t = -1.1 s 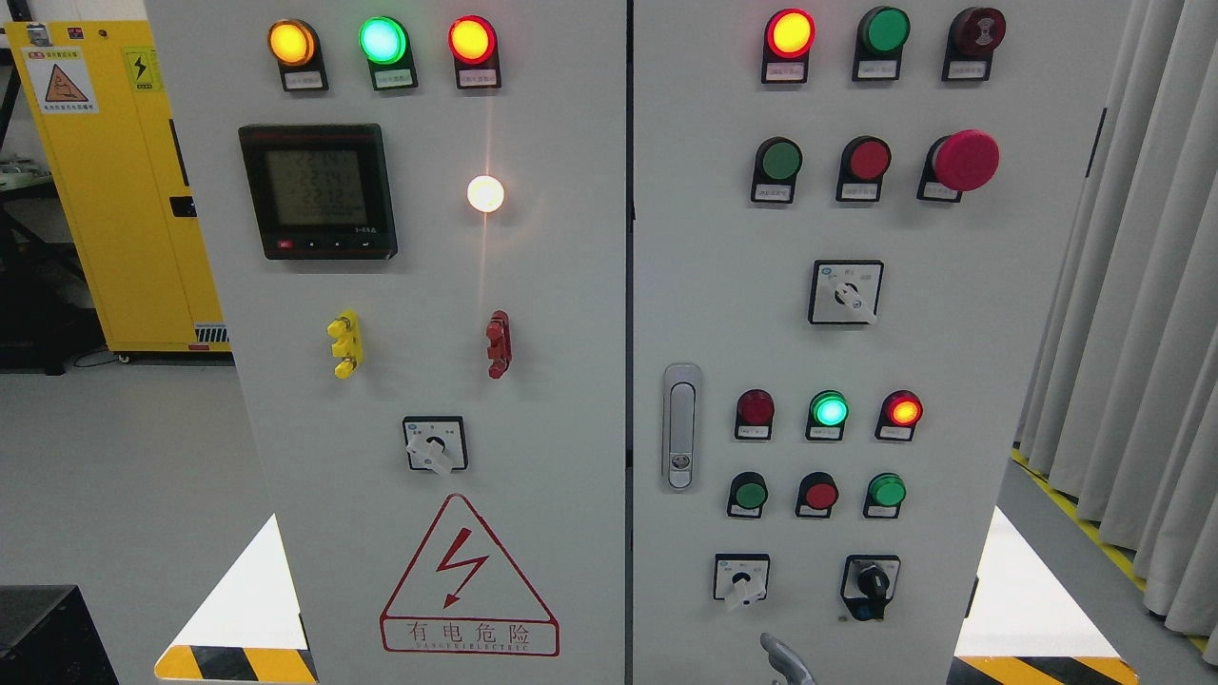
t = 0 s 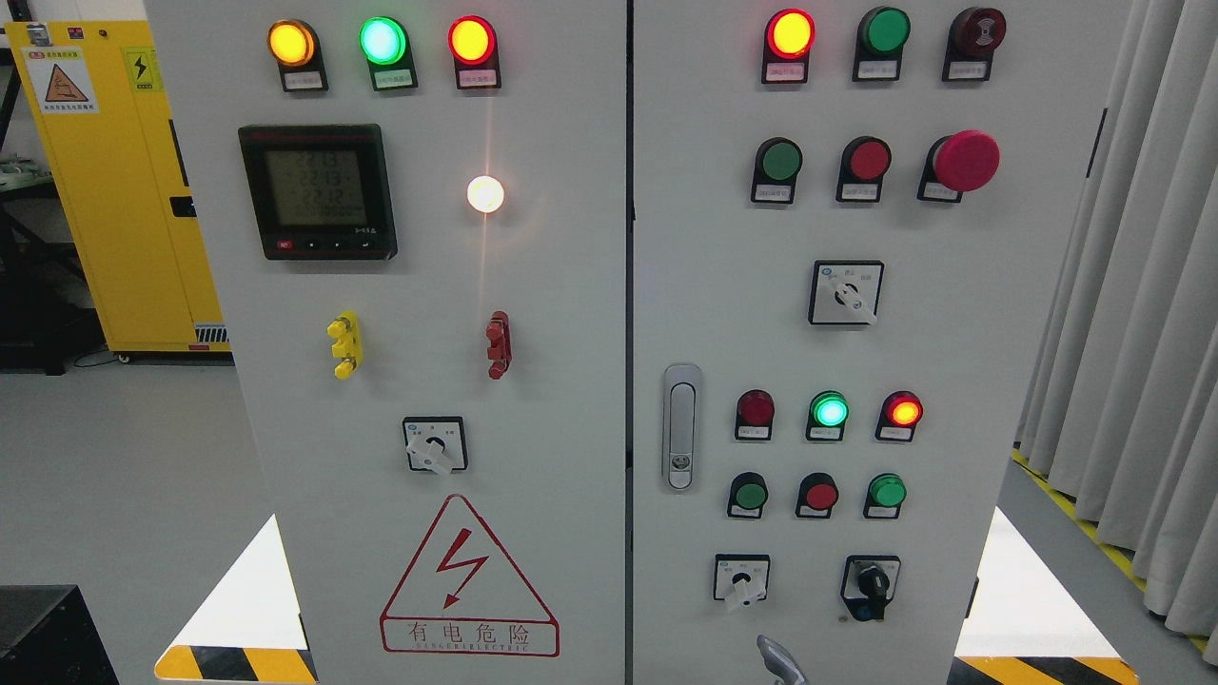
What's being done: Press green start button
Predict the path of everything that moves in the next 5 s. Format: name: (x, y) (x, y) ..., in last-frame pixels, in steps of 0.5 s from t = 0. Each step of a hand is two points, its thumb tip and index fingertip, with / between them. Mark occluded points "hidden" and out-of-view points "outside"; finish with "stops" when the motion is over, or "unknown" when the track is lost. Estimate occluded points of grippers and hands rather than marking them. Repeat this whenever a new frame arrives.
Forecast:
gray robot hand: (756, 683)/(759, 639) (752, 683)/(762, 624) (748, 673)/(760, 576) (747, 641)/(760, 533) (751, 608)/(761, 506) (752, 597)/(759, 499) (752, 591)/(757, 498) stops

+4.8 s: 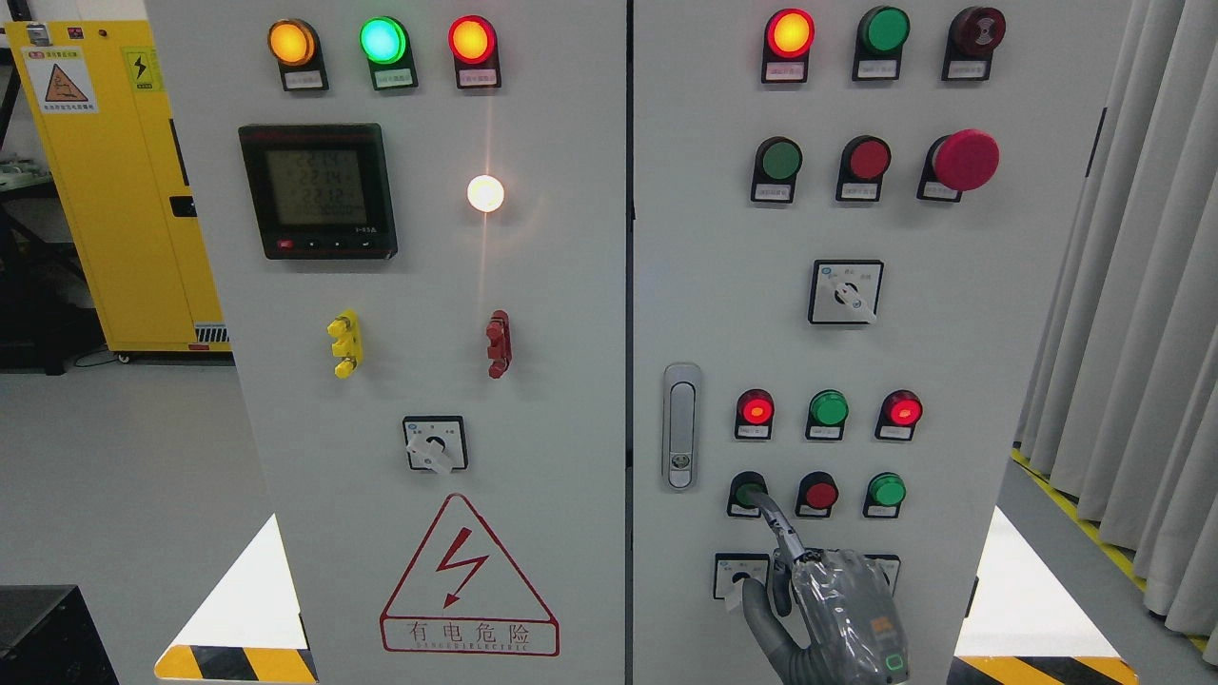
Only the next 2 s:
gray robot hand: (752, 582)/(754, 495) (748, 583)/(752, 495) (765, 587)/(771, 498) (776, 615)/(790, 527) (771, 640)/(788, 538)

